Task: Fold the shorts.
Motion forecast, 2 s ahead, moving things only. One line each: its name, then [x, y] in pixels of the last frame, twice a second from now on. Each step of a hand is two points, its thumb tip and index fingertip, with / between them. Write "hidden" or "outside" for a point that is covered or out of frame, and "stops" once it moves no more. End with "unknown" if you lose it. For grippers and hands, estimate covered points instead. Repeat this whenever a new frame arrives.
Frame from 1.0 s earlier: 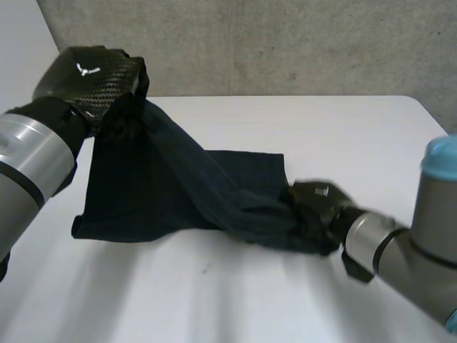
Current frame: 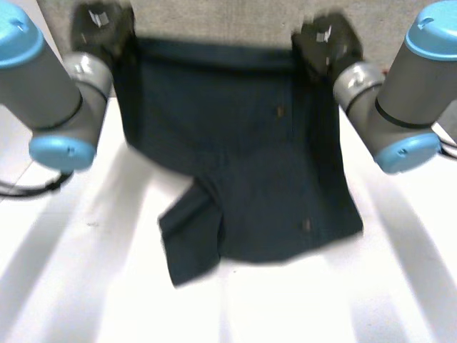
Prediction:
dark shorts: [239, 146] [200, 34] [234, 171] [250, 181] [266, 191]
left robot hand: [131, 52]/[129, 37] [91, 18]/[87, 6] [151, 197]/[151, 186] [178, 164]/[177, 151] [206, 131]/[204, 116]
right robot hand: [301, 57]/[296, 43] [317, 13]/[314, 1] [296, 191]/[291, 182] [306, 175]/[302, 165] [316, 159]/[313, 148]

